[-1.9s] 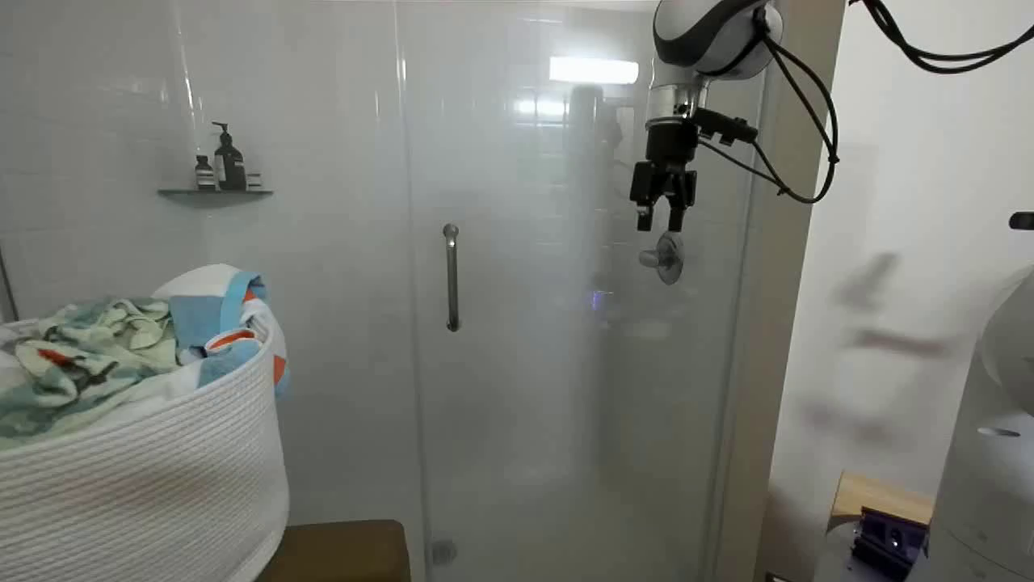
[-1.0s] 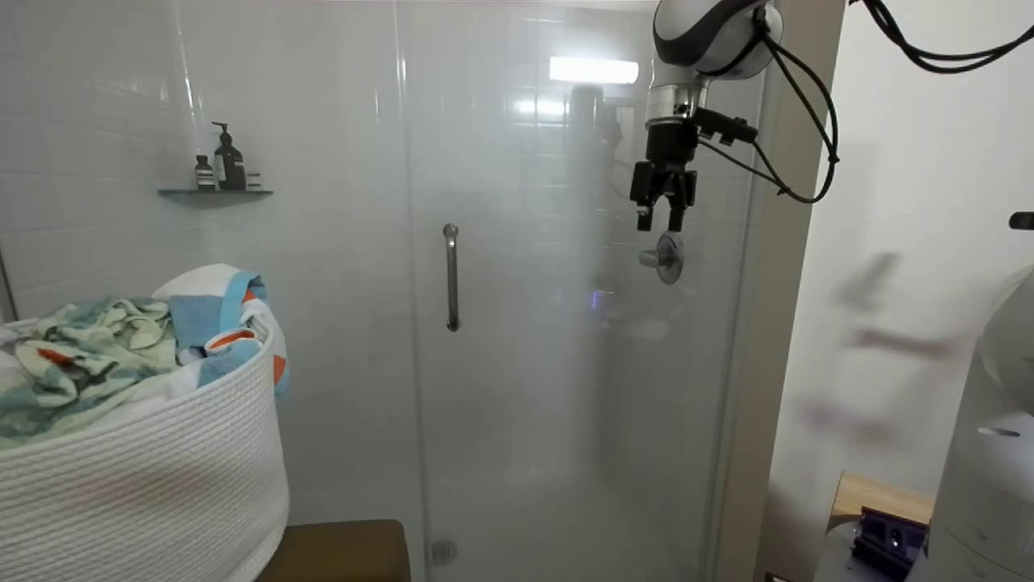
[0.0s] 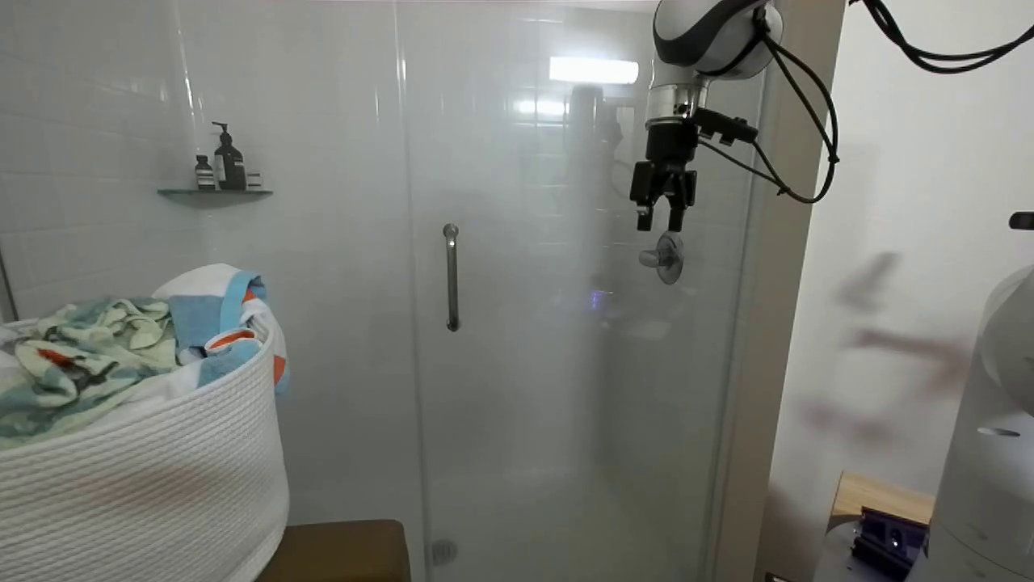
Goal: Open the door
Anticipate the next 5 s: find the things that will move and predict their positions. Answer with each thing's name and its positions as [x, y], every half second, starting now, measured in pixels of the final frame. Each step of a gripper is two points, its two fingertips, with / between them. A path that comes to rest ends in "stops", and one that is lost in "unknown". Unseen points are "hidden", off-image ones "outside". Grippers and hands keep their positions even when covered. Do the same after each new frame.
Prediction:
gripper: [675, 232]/[646, 231] [674, 232]/[645, 231] [669, 227]/[641, 226] [659, 206]/[637, 197] [647, 190]/[634, 164] [637, 189]/[628, 153] [616, 209]/[606, 166] [612, 222]/[601, 177] stops

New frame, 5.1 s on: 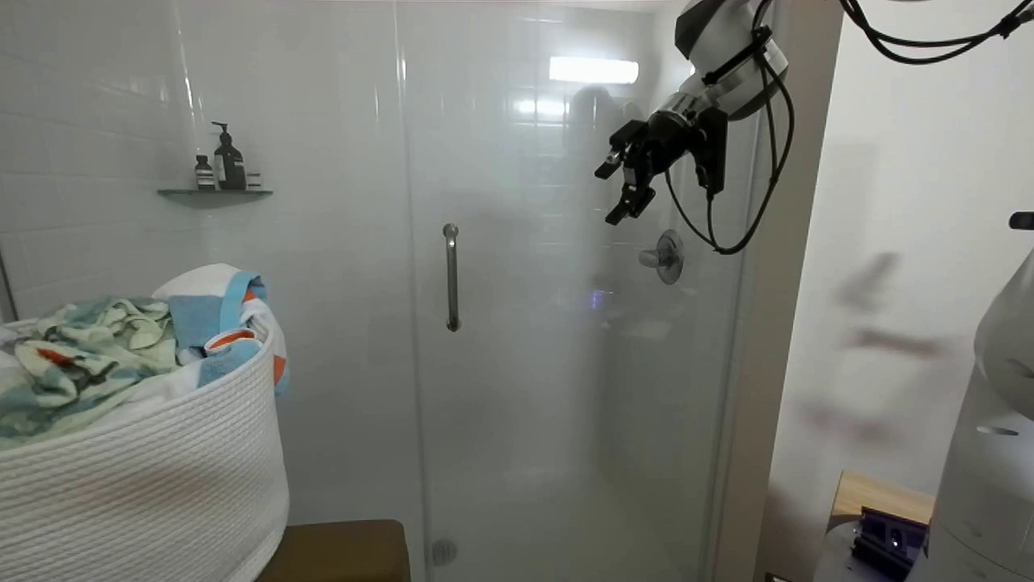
gripper: [611, 223]/[601, 181] [601, 219]/[593, 175] [563, 196]/[562, 147] [548, 192]/[552, 142] [545, 185]/[556, 144] [543, 179]/[561, 153] [549, 192]/[564, 174] [553, 213]/[562, 198] [547, 232]/[553, 217] [532, 244]/[537, 228] [525, 242]/[529, 226]

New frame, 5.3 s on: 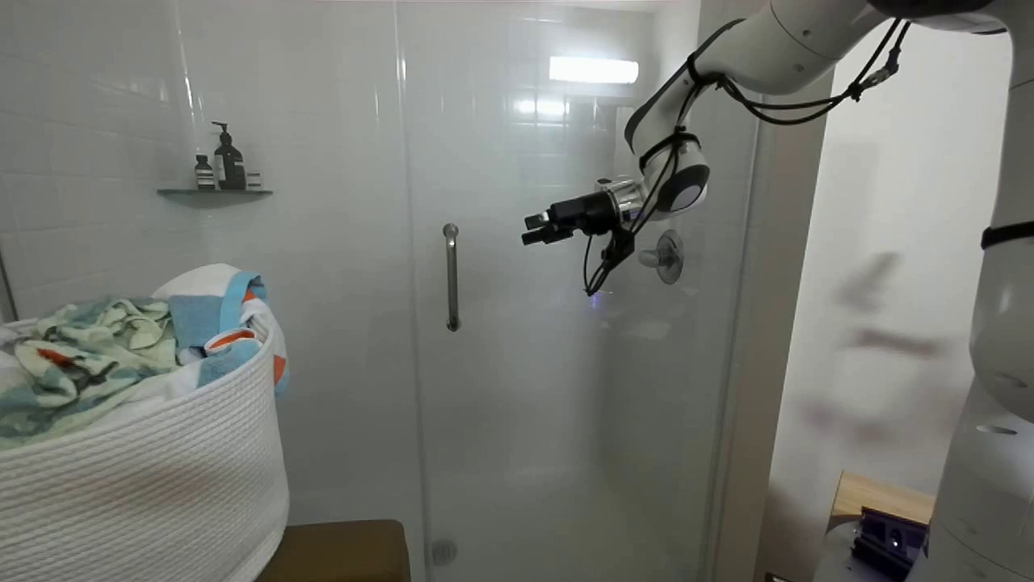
gripper: [523, 242]/[526, 226] [520, 247]/[522, 233] [516, 250]/[519, 236] [509, 248]/[512, 235] [507, 253]/[510, 241] [505, 264]/[507, 253] [499, 274]/[502, 266] [495, 281]/[497, 273] [481, 278]/[483, 269] [470, 278]/[470, 269] [465, 281]/[464, 272]

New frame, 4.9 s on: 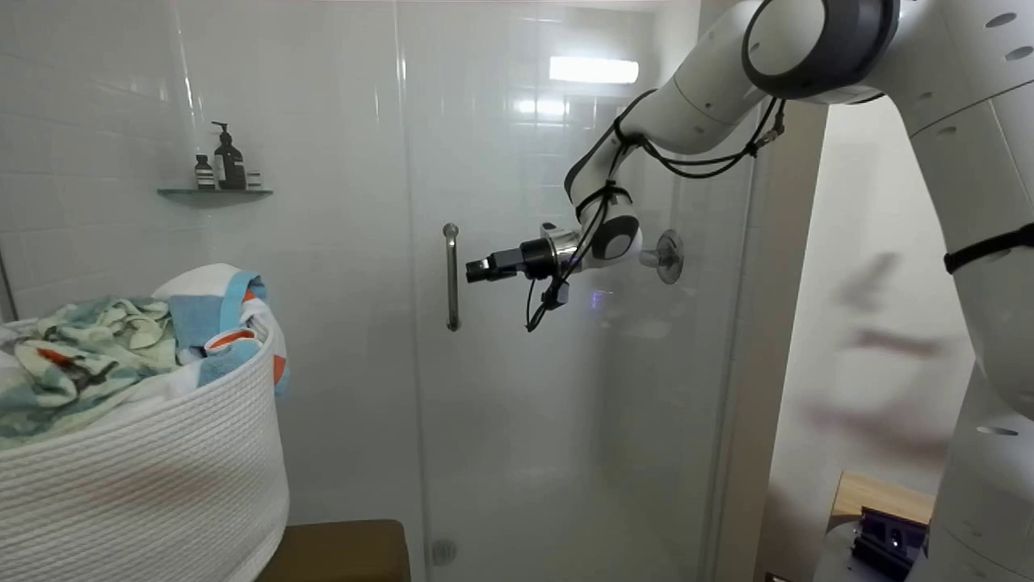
gripper: [467, 280]/[467, 271] [456, 287]/[453, 278] [453, 295]/[448, 286] [457, 292]/[451, 279] [469, 269]/[463, 254] [469, 269]/[462, 253] [463, 271]/[457, 255] [457, 275]/[450, 259] [457, 275]/[450, 259] [459, 277]/[448, 261] [452, 259]/[440, 243]

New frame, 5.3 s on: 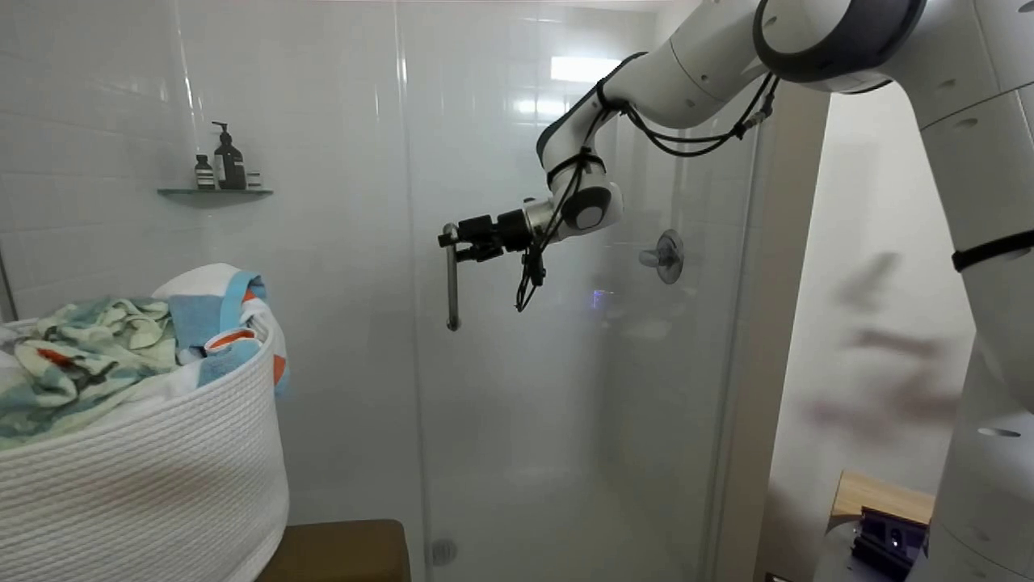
gripper: [452, 260]/[440, 244] [455, 267]/[444, 255] [456, 270]/[446, 259] [458, 274]/[450, 262] [436, 295]/[439, 273] [445, 291]/[449, 269] [461, 255]/[459, 235] [469, 233]/[464, 215] [475, 242]/[467, 227] [472, 256]/[462, 239] [462, 268]/[453, 253]

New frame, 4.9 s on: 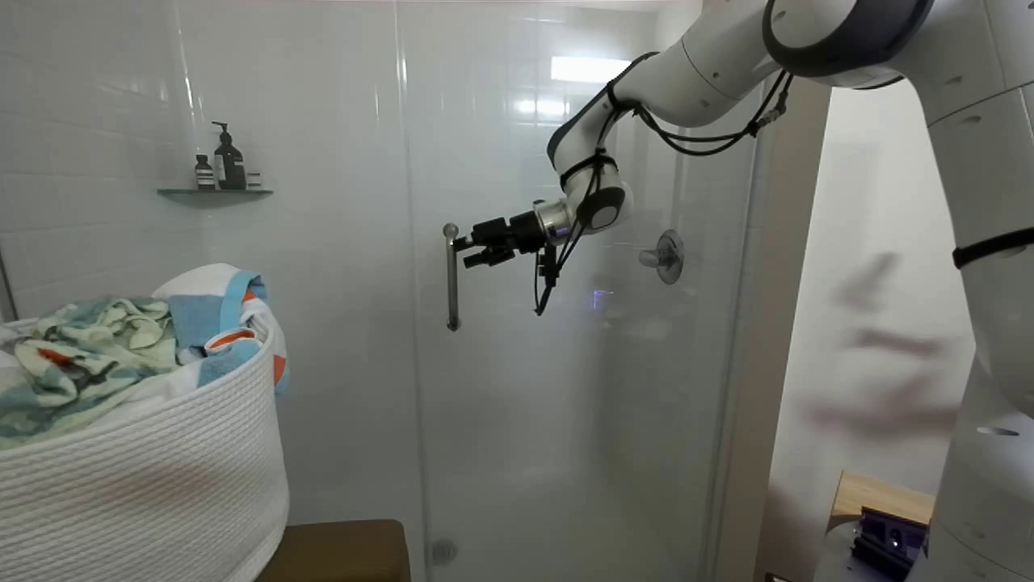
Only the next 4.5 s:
gripper: [464, 265]/[454, 249] [458, 276]/[448, 263] [457, 277]/[448, 264] [454, 273]/[445, 262] [453, 272]/[444, 261] [447, 271]/[439, 263] [437, 267]/[429, 263] stops

